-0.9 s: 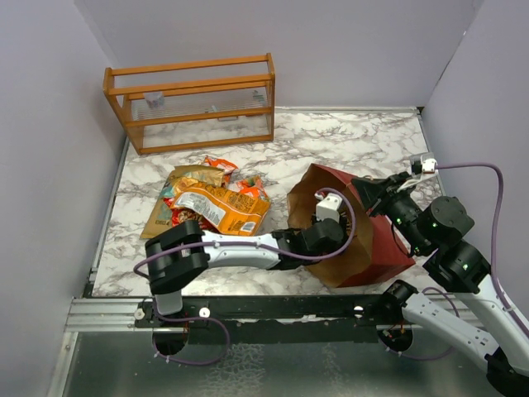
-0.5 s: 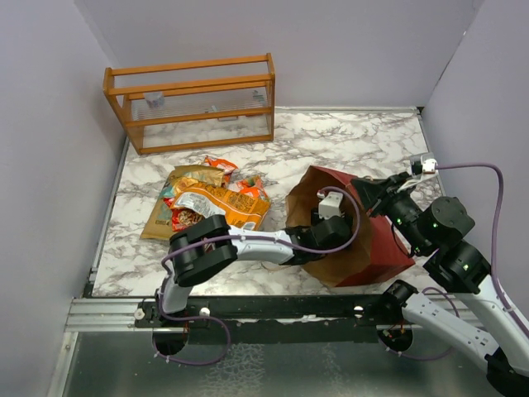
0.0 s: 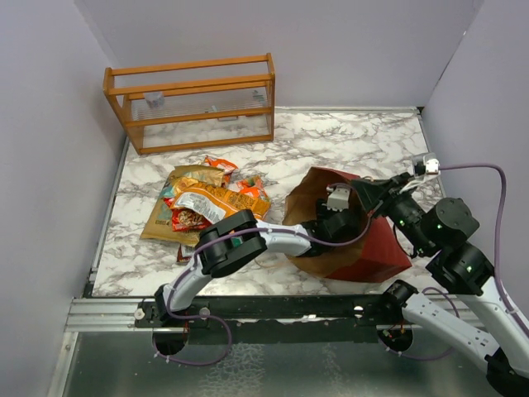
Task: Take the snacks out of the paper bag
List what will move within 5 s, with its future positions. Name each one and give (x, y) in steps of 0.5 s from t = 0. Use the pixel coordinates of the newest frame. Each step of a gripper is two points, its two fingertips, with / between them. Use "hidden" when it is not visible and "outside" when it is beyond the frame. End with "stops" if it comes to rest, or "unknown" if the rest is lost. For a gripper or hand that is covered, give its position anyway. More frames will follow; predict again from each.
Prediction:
red paper bag: (347, 226) (348, 232) (345, 234) (341, 232) (341, 227) (341, 225) (341, 225) (343, 225) (341, 226) (335, 219) (316, 191)
small yellow candy packet: hidden hidden hidden (330, 237) (308, 223) (290, 158) (225, 162) (210, 189) (206, 207) stops
robot's left gripper: (332, 214)/(354, 219) (344, 213)/(347, 214) (339, 217)/(340, 218) (330, 237)/(331, 238) (307, 224)/(309, 225) (291, 160)/(293, 161) (224, 162)/(226, 162) (210, 199)/(211, 199) (205, 209)/(213, 206) (201, 198)/(224, 190) (203, 196)/(226, 190)
robot's right gripper: (351, 180)/(351, 179) (358, 184)/(358, 184) (366, 184)/(366, 184) (368, 181)/(368, 181) (366, 180)/(366, 180) (362, 179)/(362, 179) (363, 179)/(363, 179) (364, 180)/(364, 180) (367, 180)/(367, 180) (357, 170)/(357, 170) (327, 129)/(327, 129)

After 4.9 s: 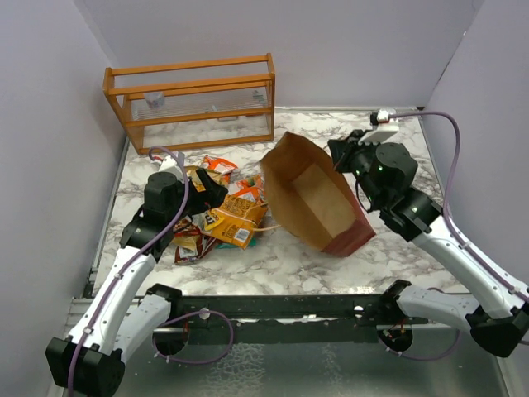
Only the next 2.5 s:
red paper bag: (315, 194) (322, 175) (350, 172) (355, 172) stops
robot's left gripper: (203, 195)/(226, 189) (204, 198)/(227, 193) (205, 195)/(229, 191) (200, 186)/(227, 184) (168, 144)/(201, 144) (127, 129)/(168, 128)
robot's right gripper: (331, 140)/(331, 140) (351, 116)/(351, 116) (384, 143)/(384, 143) (384, 136)/(413, 145) (399, 126)/(435, 122) (442, 145)/(486, 132)

